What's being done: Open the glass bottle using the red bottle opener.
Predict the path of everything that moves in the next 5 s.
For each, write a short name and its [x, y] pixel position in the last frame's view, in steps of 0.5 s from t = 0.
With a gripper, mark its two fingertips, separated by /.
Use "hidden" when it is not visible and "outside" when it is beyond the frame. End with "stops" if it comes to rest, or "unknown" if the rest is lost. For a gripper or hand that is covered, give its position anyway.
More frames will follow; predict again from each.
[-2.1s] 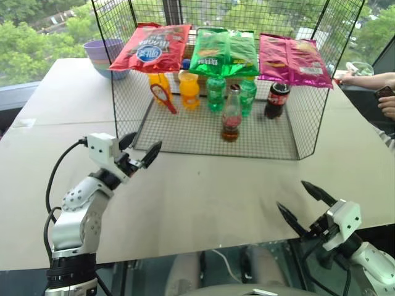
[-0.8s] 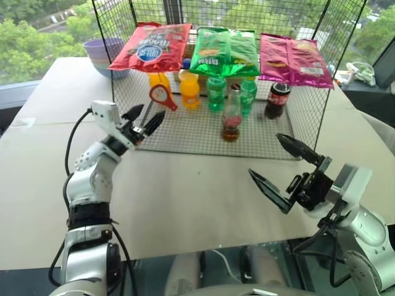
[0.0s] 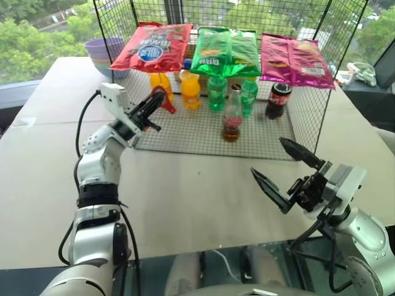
red bottle opener: [163, 99] [160, 101] [164, 101] [162, 97] [164, 97] [165, 97] [166, 97] [166, 96] [168, 95] [167, 95] [169, 129]
left gripper: [160, 92]/[164, 94] [159, 92]/[162, 94] [162, 92]/[165, 94] [157, 91]/[175, 101] [159, 93]/[172, 100] [161, 94]/[165, 97] [162, 94]/[165, 97] [162, 93]/[166, 95] [163, 91]/[166, 93] [161, 91]/[164, 93] [161, 125]/[164, 126]
right gripper: [251, 168]/[280, 138] [251, 159]/[279, 133] [248, 162]/[275, 137] [248, 160]/[275, 136] [247, 162]/[275, 139] [248, 163]/[275, 139] [248, 163]/[276, 140] [247, 165]/[274, 141] [246, 166]/[273, 142] [245, 166]/[272, 142] [239, 171]/[262, 147]

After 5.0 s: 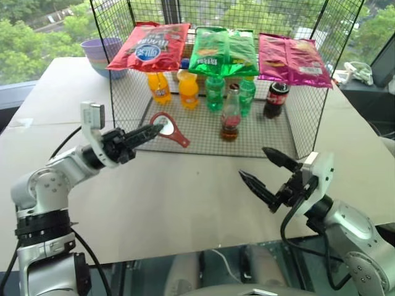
red bottle opener: [169, 129] [203, 150] [214, 157] [219, 164] [218, 166] [227, 161] [263, 135] [275, 130] [280, 129] [282, 132] [279, 130]
glass cola bottle: [232, 115] [232, 115] [232, 115] [232, 115] [232, 115] [232, 115] [232, 115] [232, 115] [232, 115] [232, 118] [224, 136]
metal bottle cap: [236, 87] [235, 87] [232, 87] [232, 87] [232, 87] [233, 87] [236, 87] [236, 87] [236, 87] [234, 89] [224, 108]
left gripper: [161, 125]/[164, 126] [194, 143]/[197, 145] [206, 149]/[209, 152] [212, 155]/[215, 158] [211, 156]/[213, 163] [205, 143]/[209, 164] [193, 113]/[213, 131] [212, 109]/[230, 127] [226, 108]/[242, 123] [228, 111]/[243, 125] [222, 128]/[235, 147]
right gripper: [239, 171]/[262, 147] [230, 182]/[239, 158] [221, 181]/[226, 159] [217, 186]/[222, 170] [218, 184]/[221, 177] [228, 178]/[231, 171] [266, 147]/[271, 141] [283, 138]/[287, 133] [286, 138]/[291, 133] [288, 142]/[292, 137] [285, 140]/[289, 135]

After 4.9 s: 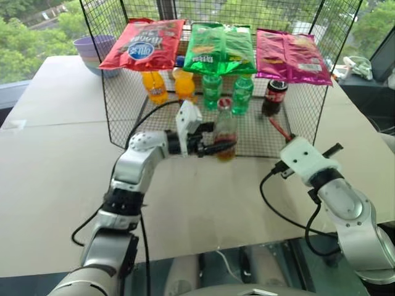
red bottle opener: [281, 129] [272, 132] [270, 133] [270, 128] [255, 122] [234, 130] [228, 130] stops
glass cola bottle: [225, 132] [220, 154] [218, 154] [218, 154] [220, 154] [219, 154] [217, 154] [217, 153] [218, 153] stops
metal bottle cap: [225, 102] [223, 130] [221, 129] [221, 129] [223, 129] [220, 129] [217, 128] [216, 127] [217, 127] stops
left gripper: [222, 125]/[236, 142] [219, 141]/[231, 163] [220, 135]/[234, 159] [221, 136]/[234, 155] stops
right gripper: [287, 139]/[291, 134] [278, 142]/[282, 136] [275, 142]/[280, 136] [275, 138]/[280, 131] [260, 129]/[264, 123] [242, 135]/[245, 128] [236, 134]/[239, 126] [233, 131]/[236, 124] [236, 131]/[238, 122] [238, 129]/[239, 121] [239, 129]/[240, 120]

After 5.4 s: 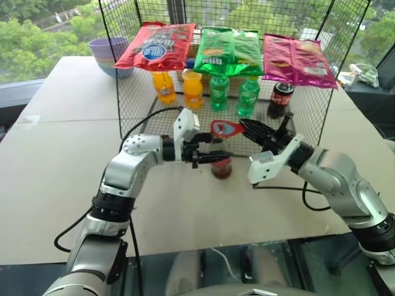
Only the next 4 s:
red bottle opener: [228, 128] [230, 125] [242, 106] [253, 148] [259, 171] [260, 175] stops
metal bottle cap: [220, 128] [222, 127] [182, 162] [174, 162] stops
left gripper: [222, 139]/[233, 154] [225, 140]/[235, 155] [224, 139]/[235, 155] [223, 139]/[234, 155] [221, 139]/[233, 156] [219, 135]/[232, 159] [194, 143]/[209, 163] [162, 153]/[181, 168] [128, 163]/[151, 171]
right gripper: [240, 128]/[240, 120] [244, 123]/[242, 114] [253, 109]/[253, 101] [254, 159]/[260, 155] [249, 182]/[268, 177] [250, 171]/[274, 155] [265, 175]/[290, 156] [283, 184]/[309, 164] [300, 193]/[325, 173]

